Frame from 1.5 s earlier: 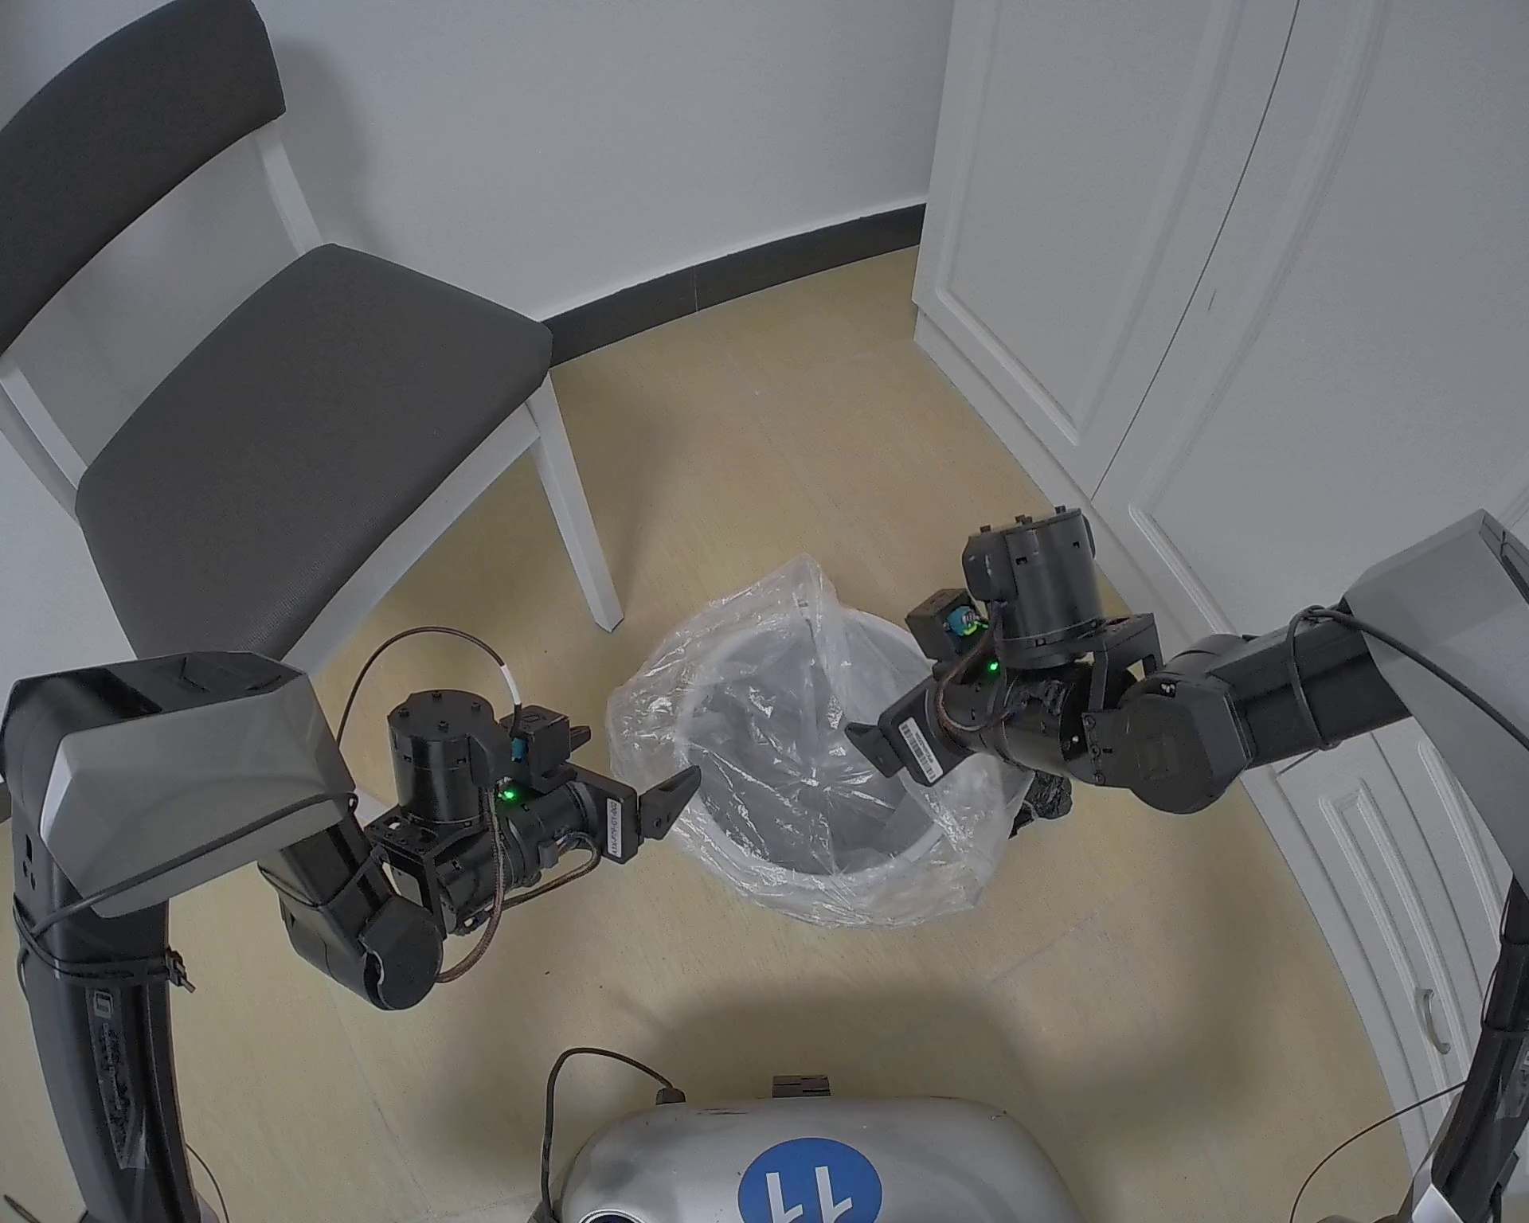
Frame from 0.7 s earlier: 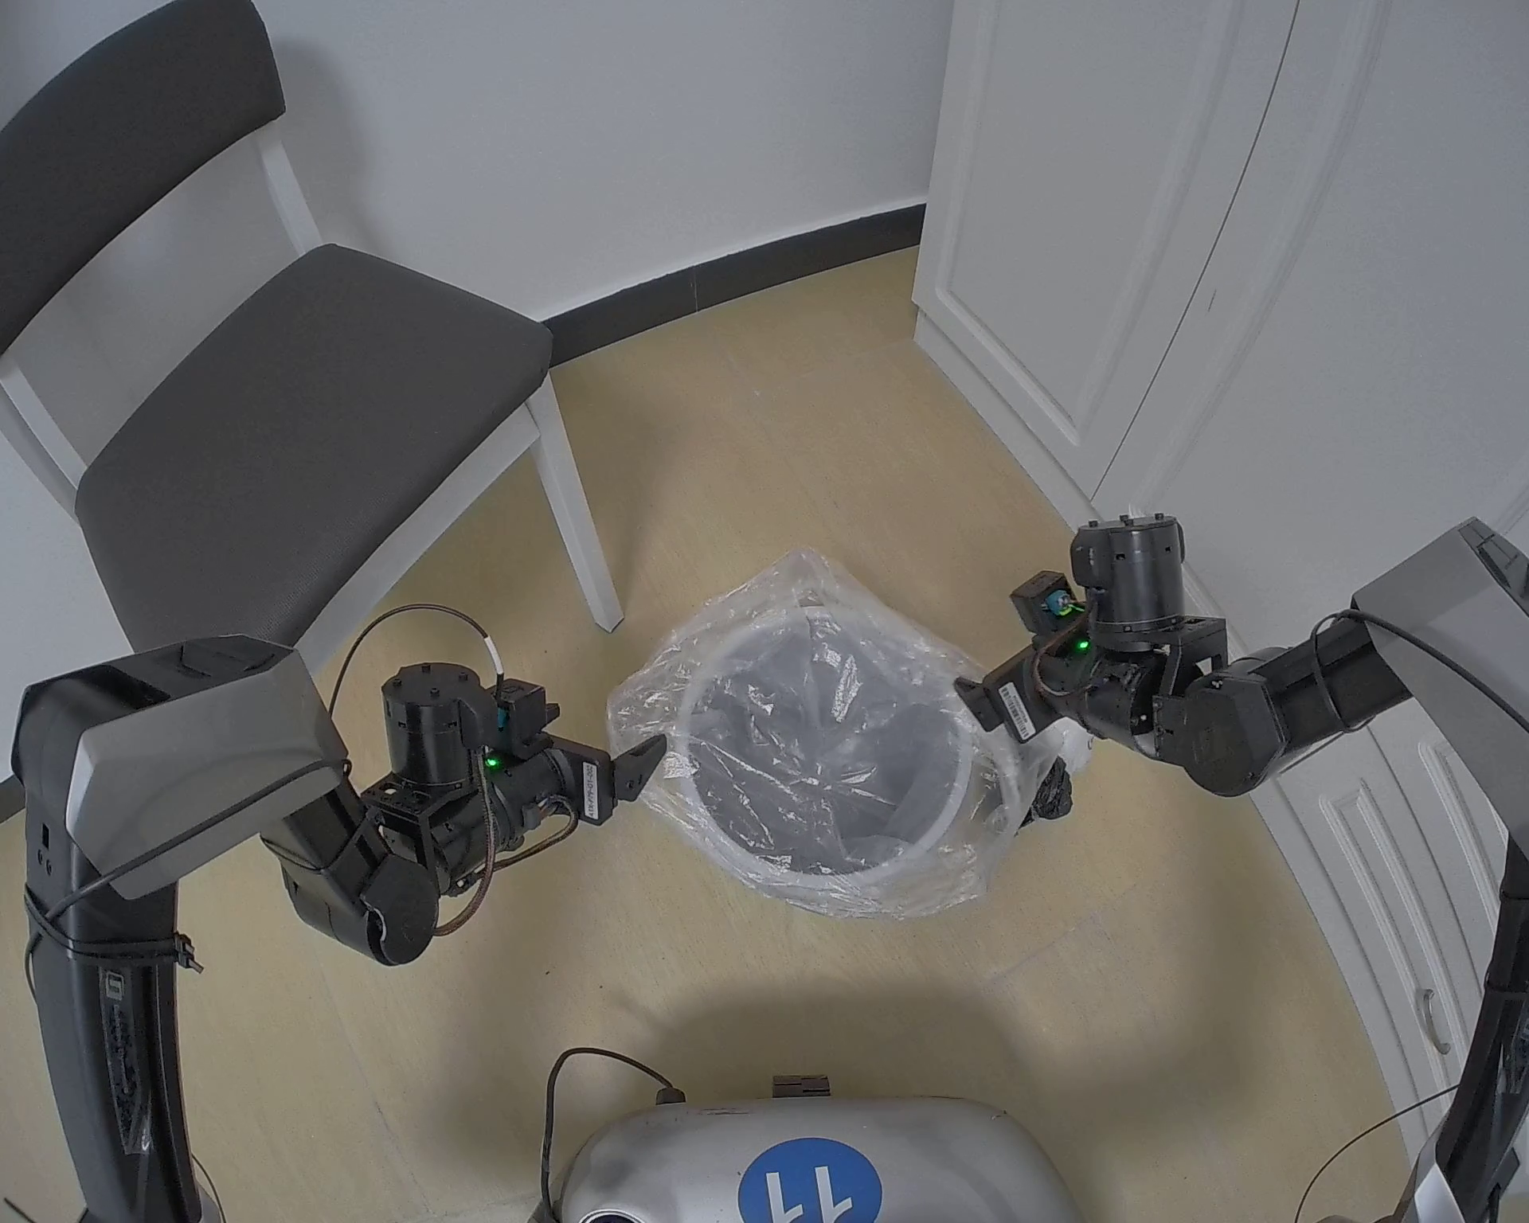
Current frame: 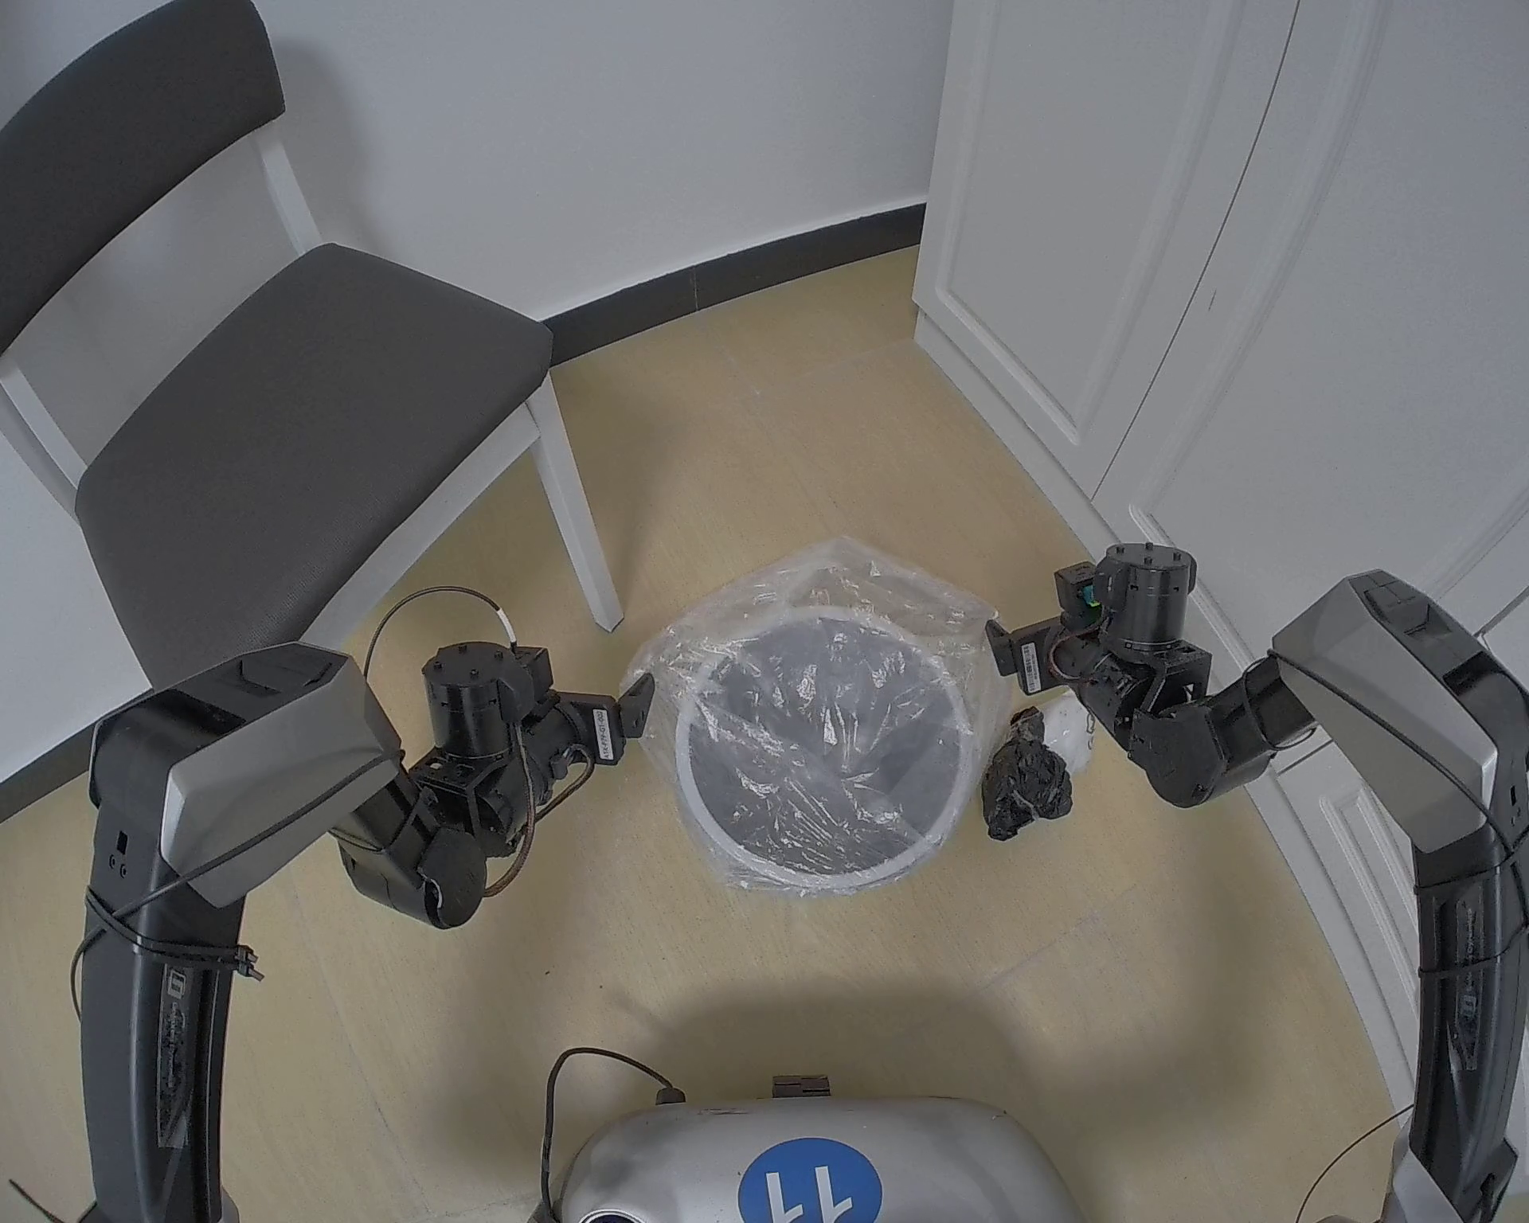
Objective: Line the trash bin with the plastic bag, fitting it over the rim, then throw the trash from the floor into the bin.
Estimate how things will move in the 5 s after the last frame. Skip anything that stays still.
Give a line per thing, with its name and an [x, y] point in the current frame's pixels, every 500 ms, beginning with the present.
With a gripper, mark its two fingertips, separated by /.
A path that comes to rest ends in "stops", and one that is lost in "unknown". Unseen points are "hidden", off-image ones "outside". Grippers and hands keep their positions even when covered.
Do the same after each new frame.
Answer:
clear plastic bag: [824, 721] [821, 740] [817, 758] stops
robot's left gripper: [544, 678]/[646, 685] [547, 693]/[647, 699] [543, 750]/[642, 769] [540, 729]/[642, 764] [648, 683]/[763, 730] [728, 665]/[844, 728] [717, 756]/[822, 822] [667, 788]/[788, 846] [613, 747]/[759, 783] [529, 664]/[679, 677] [534, 652]/[683, 661]
robot's right gripper: [996, 625]/[1093, 594] [991, 659]/[1082, 635] [978, 707]/[1068, 682] [989, 736]/[1086, 700] [1057, 728]/[1157, 700] [1146, 763]/[1239, 733] [1188, 753]/[1276, 727] [1180, 757]/[1266, 733] [1110, 755]/[1199, 734] [1063, 697]/[1137, 726] [1015, 725]/[1083, 760]

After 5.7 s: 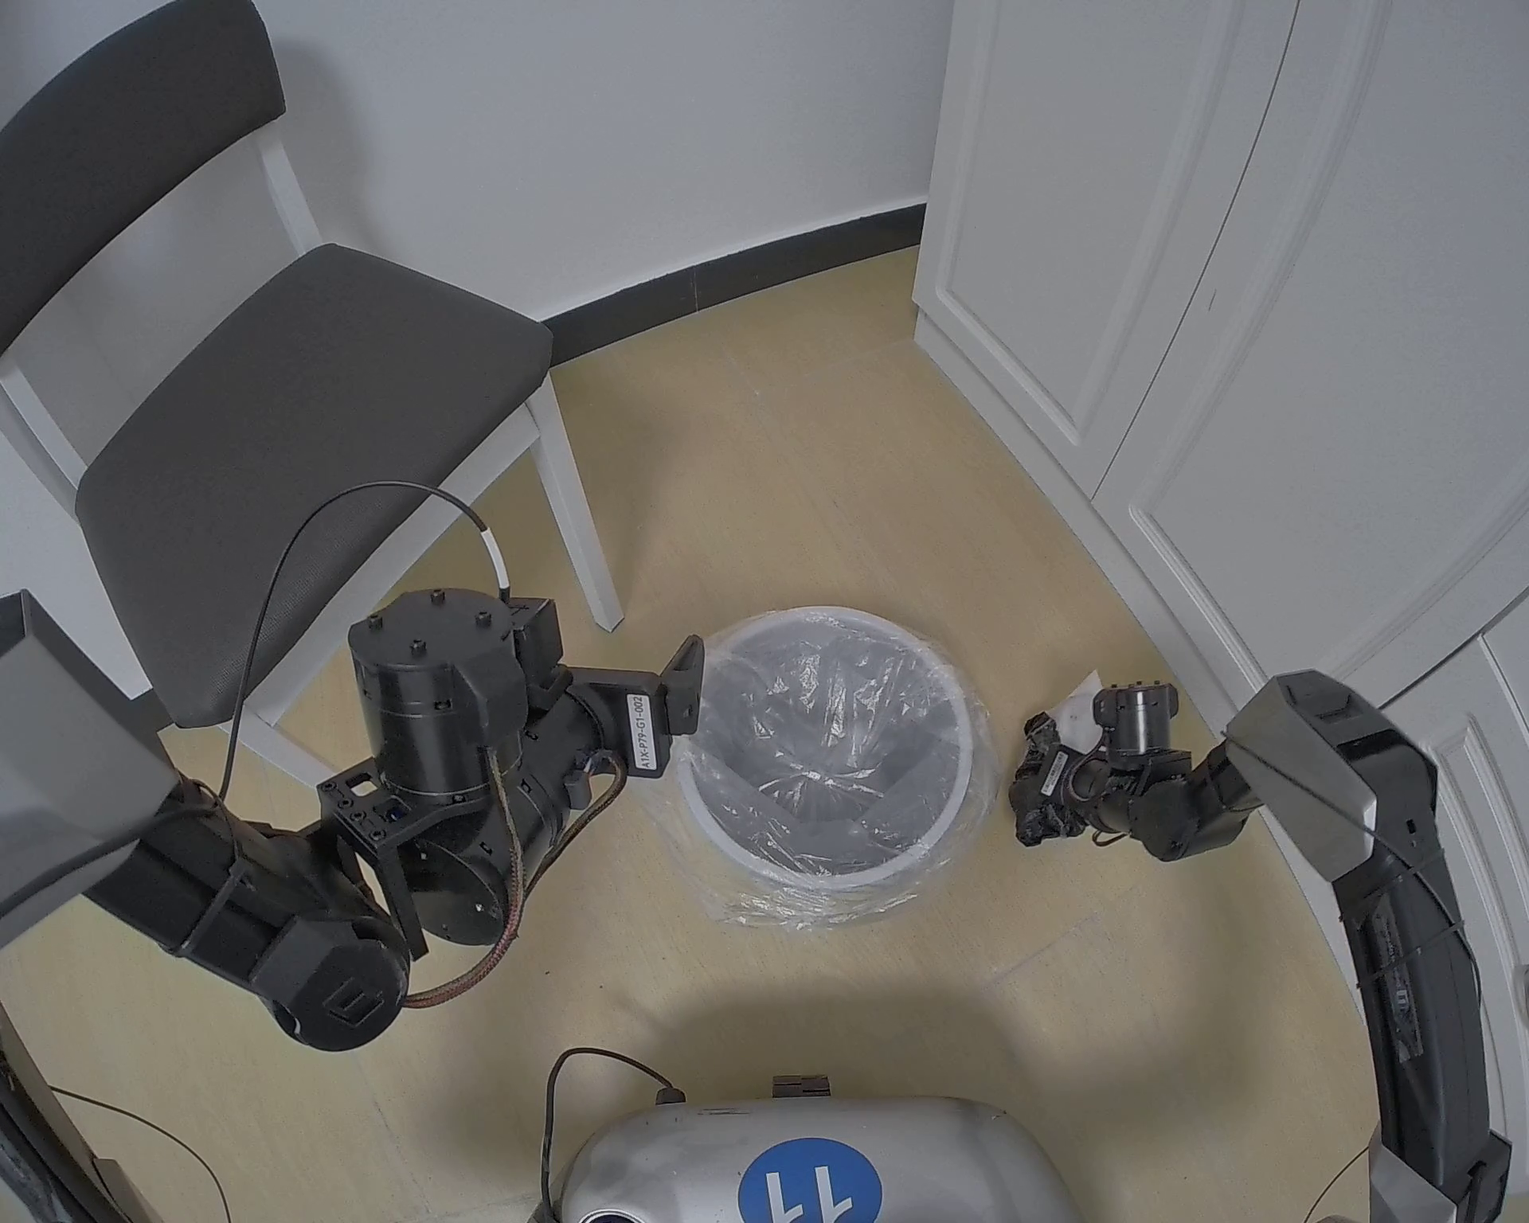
crumpled black plastic: [1046, 781] [1094, 685] [1021, 644] [897, 680] [838, 760] [809, 828] [827, 788] [830, 763] [808, 780] [797, 802] [791, 822]
white paper packet: [1073, 726] [1109, 610] [1034, 544] [923, 587] [863, 683] [831, 746] [855, 724] [863, 705] [848, 721] [849, 753] [855, 786]
robot's left gripper: [540, 643]/[692, 651] [510, 655]/[663, 667] [488, 663]/[640, 673] [483, 678]/[635, 689] [482, 684]/[633, 692] [483, 685]/[633, 692] [484, 690]/[634, 698] [489, 685]/[638, 689] [482, 692]/[631, 699] [479, 685]/[629, 691] [503, 702]/[653, 716]
robot's right gripper: [1055, 775]/[1061, 777] [1133, 647]/[1139, 651] [1005, 643]/[1013, 647] [881, 657]/[888, 665] [839, 751]/[846, 758] [792, 835]/[799, 840] [825, 784]/[831, 791] [828, 752]/[833, 759] [804, 776]/[810, 783] [776, 730]/[843, 816] [804, 713]/[892, 776]

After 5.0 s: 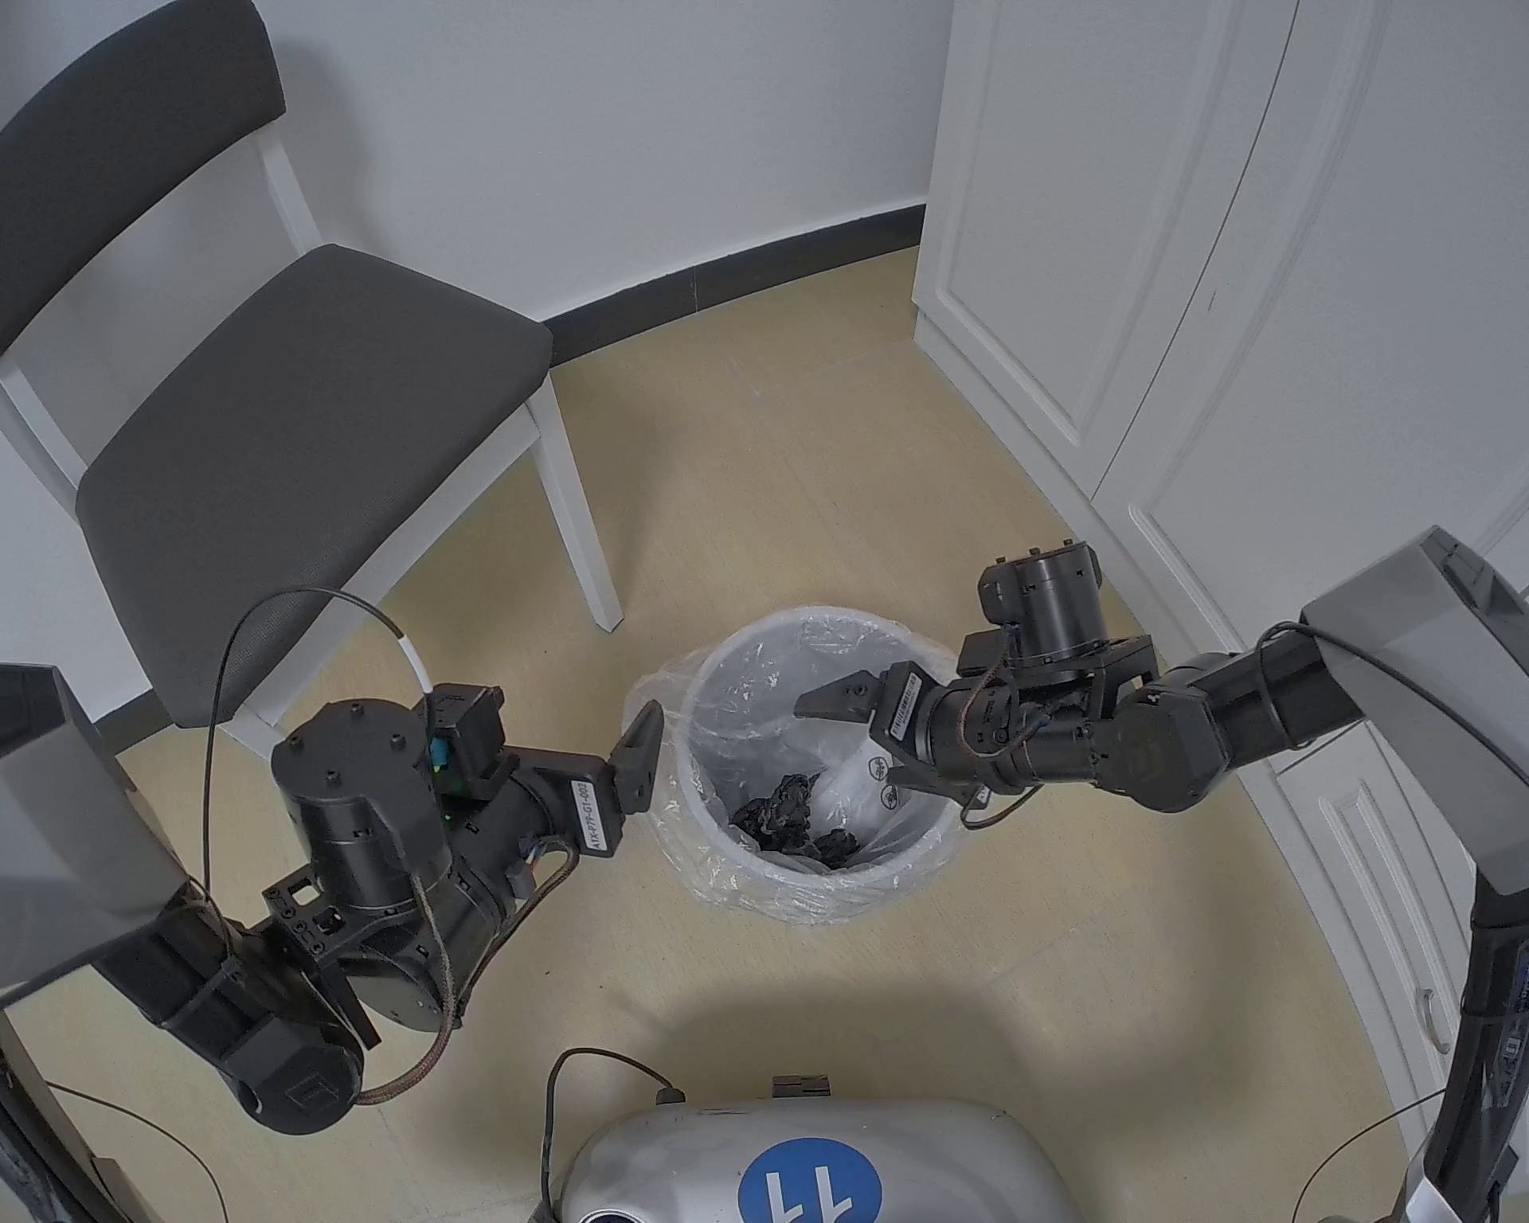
robot's left gripper: [503, 702]/[653, 716] [553, 705]/[684, 728] [543, 701]/[661, 717] [525, 715]/[634, 723] [556, 789]/[659, 793] [544, 784]/[650, 788] [542, 761]/[651, 764] [554, 745]/[666, 750] [548, 742]/[666, 753] [493, 740]/[621, 759] [368, 691]/[507, 719]
robot's right gripper: [804, 713]/[892, 776] [990, 714]/[1091, 714] [1053, 682]/[1150, 686] [1070, 677]/[1163, 685] [1070, 704]/[1159, 712] [1011, 724]/[1095, 740] [958, 805]/[1037, 829] [961, 827]/[1042, 847] [1027, 838]/[1103, 828] [1108, 789]/[1192, 766] [1185, 750]/[1281, 709]

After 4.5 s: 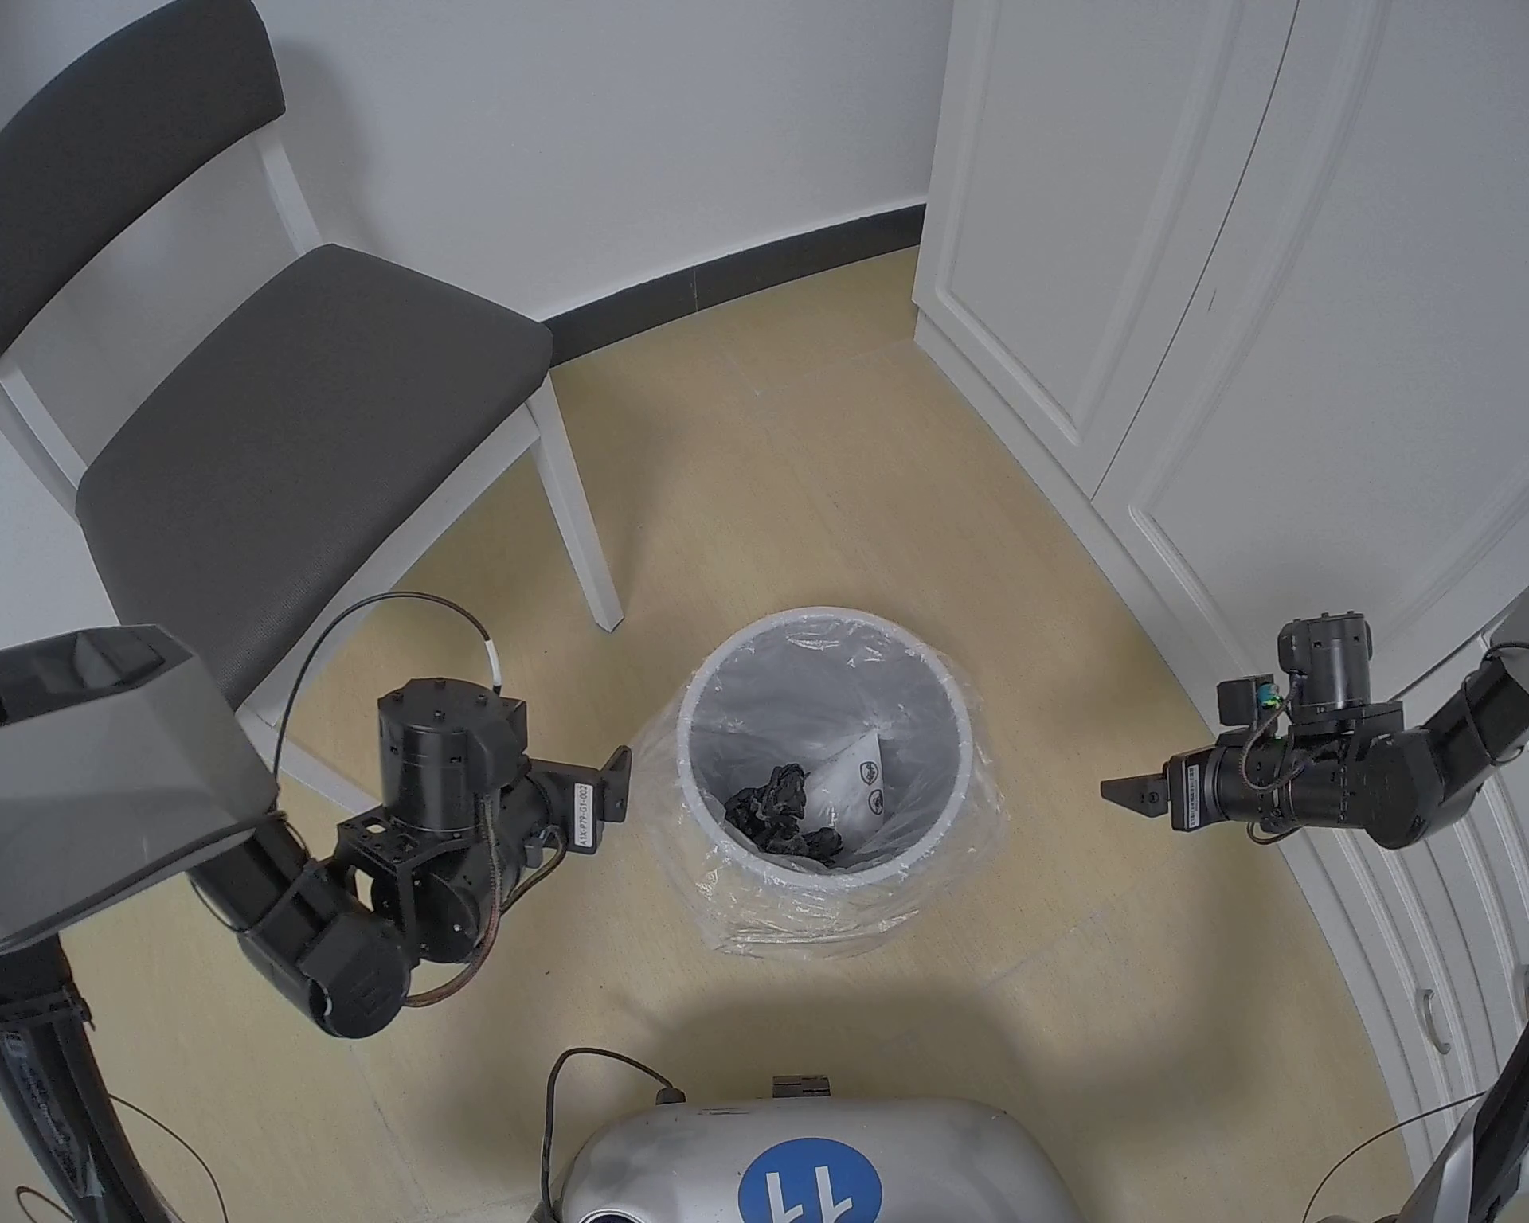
robot's left gripper: [493, 740]/[621, 759] [368, 691]/[507, 719] [222, 583]/[366, 589] [79, 455]/[211, 421] [9, 393]/[130, 332] outside/[20, 301] outside outside outside outside/[2, 933] [28, 1009]/[125, 1039]
robot's right gripper: [1108, 789]/[1192, 766] [1185, 750]/[1281, 709] [1292, 620]/[1395, 587] [1365, 450]/[1466, 458] [1407, 364]/[1497, 405] [1491, 355]/outside outside outside outside [1502, 961]/outside [1461, 1002]/outside

